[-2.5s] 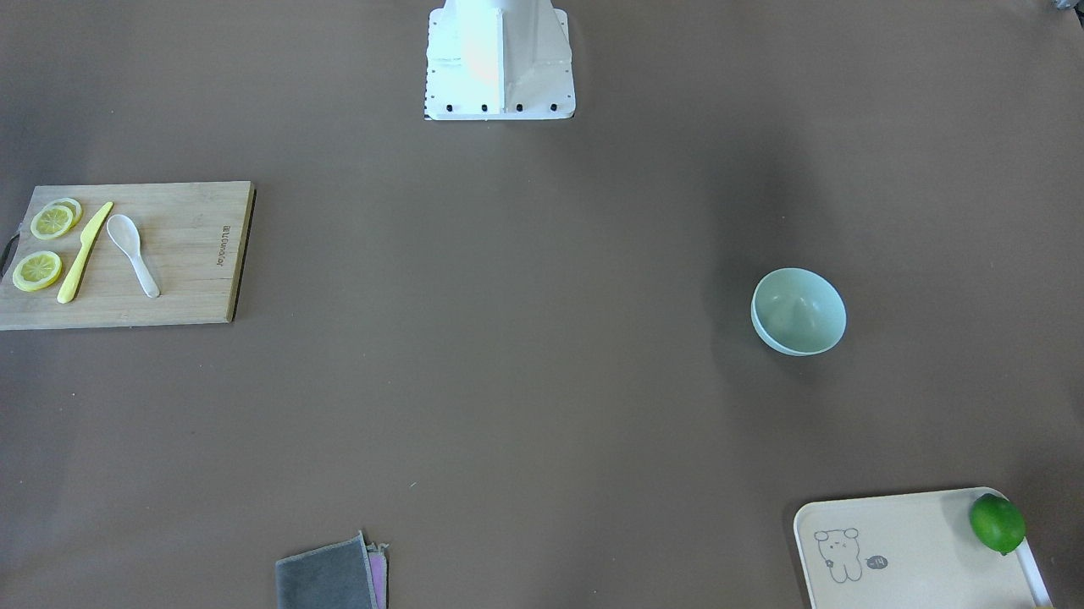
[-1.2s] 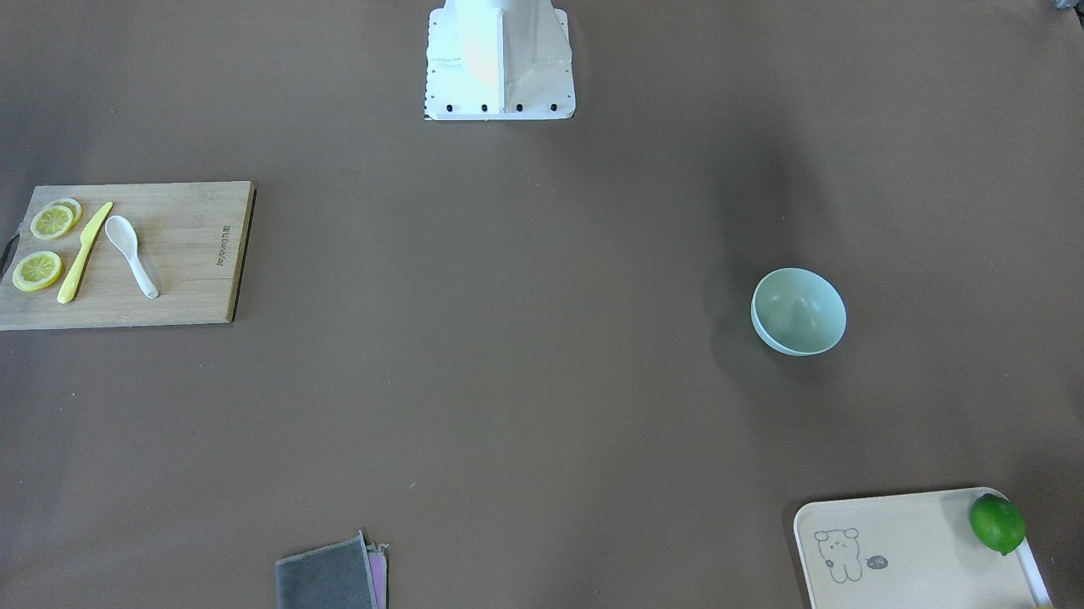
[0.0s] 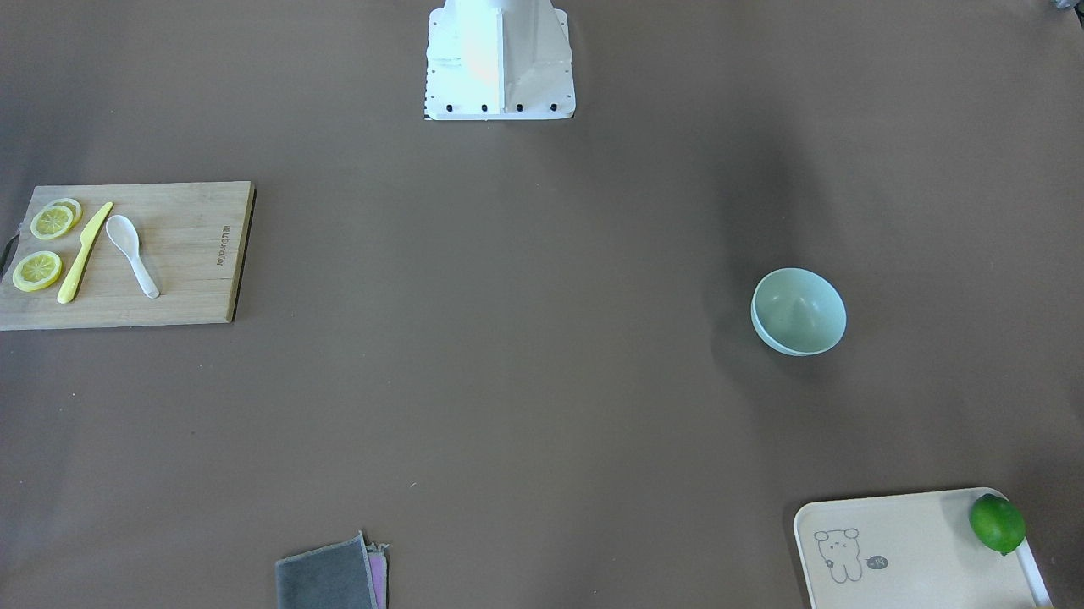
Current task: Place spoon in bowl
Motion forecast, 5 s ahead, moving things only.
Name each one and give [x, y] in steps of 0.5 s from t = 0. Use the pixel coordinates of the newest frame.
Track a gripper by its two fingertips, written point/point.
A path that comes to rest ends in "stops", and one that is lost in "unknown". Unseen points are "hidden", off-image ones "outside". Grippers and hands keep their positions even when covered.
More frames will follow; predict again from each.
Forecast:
pale green bowl: [798, 311] [798, 311] [798, 311] [796, 310] [789, 307] [755, 305] [660, 308] [565, 311] [533, 311] [520, 314] [518, 318]
robot's left gripper: outside outside/[1059, 257] [974, 303]/[917, 291] [855, 329]/[807, 322] [825, 324]/[790, 320] [813, 313]/[810, 313] [760, 324]/[758, 324] [607, 315]/[604, 316] [559, 308]/[556, 308] [565, 310]/[551, 312] [587, 292]/[533, 298]
robot's right gripper: outside outside outside outside outside outside outside outside outside [78, 252]/[14, 271] [129, 253]/[67, 275]

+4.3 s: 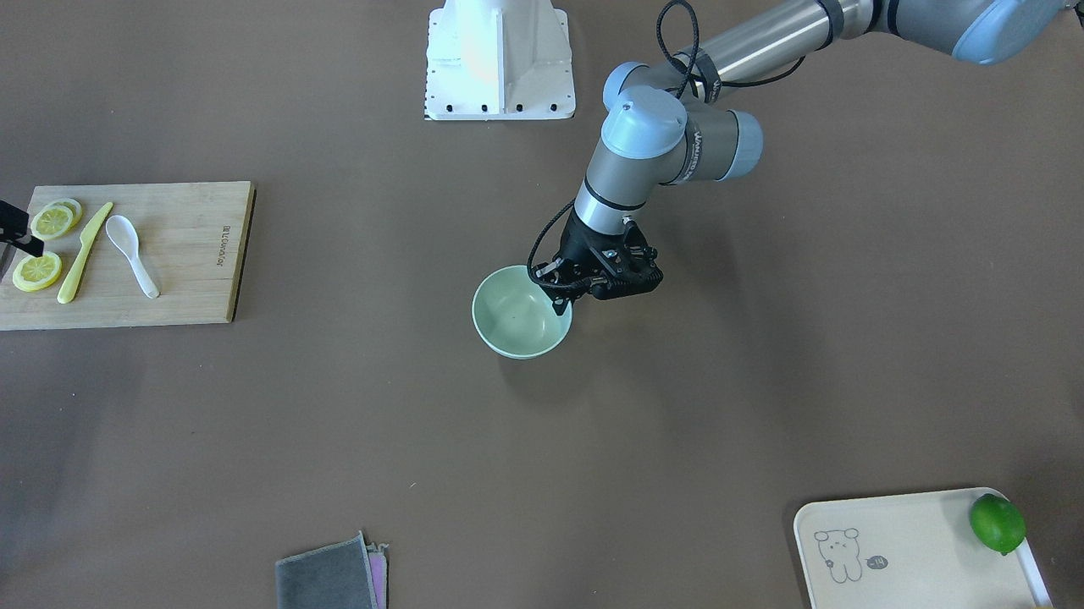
white spoon: [130, 252] [130, 252] [130, 252] [130, 252] [130, 252] [130, 252] [133, 250] [157, 244] [268, 247] [355, 270] [443, 292]
robot's left gripper: [561, 310]/[558, 311] [575, 304]/[539, 310] [602, 282]/[543, 288] [615, 282]/[554, 287] [616, 283]/[555, 287] [619, 286]/[558, 290] [632, 293]/[569, 295] [764, 335]/[696, 324] [884, 365]/[813, 362] [993, 357]/[923, 363] [1042, 341]/[970, 347]
robot's right gripper: [36, 253]/outside [106, 250]/[43, 271] [155, 256]/[93, 279] [164, 255]/[104, 281] [160, 260]/[110, 282] [150, 269]/[125, 280] [148, 266]/[137, 271] [175, 259]/[163, 263] [287, 262]/[275, 265] [432, 268]/[420, 270] [500, 295]/[488, 297]

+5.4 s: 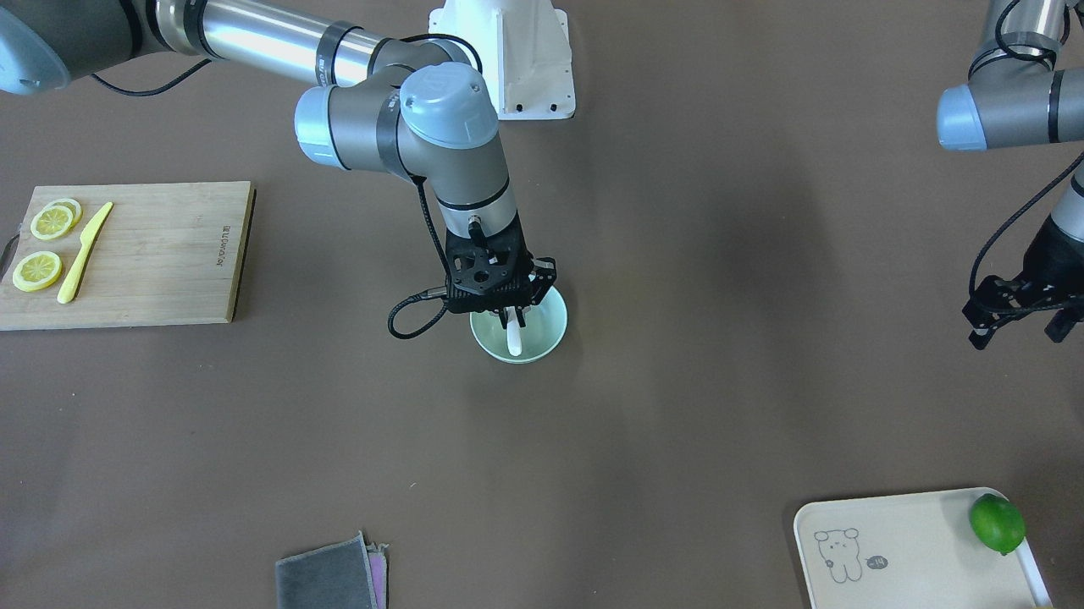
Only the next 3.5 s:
white spoon: [510, 310] [513, 323] [517, 335] stops
robot's left gripper: [1048, 339]/[977, 345] [1048, 339]/[977, 345] [1048, 339]/[977, 345] [1051, 339]/[980, 346] outside/[1027, 327] outside outside outside
robot's right gripper: [521, 326]/[508, 328] [531, 341]/[518, 343] [535, 340]/[514, 343] [504, 326]/[439, 345] [356, 345]/[285, 366] [57, 341]/outside outside outside

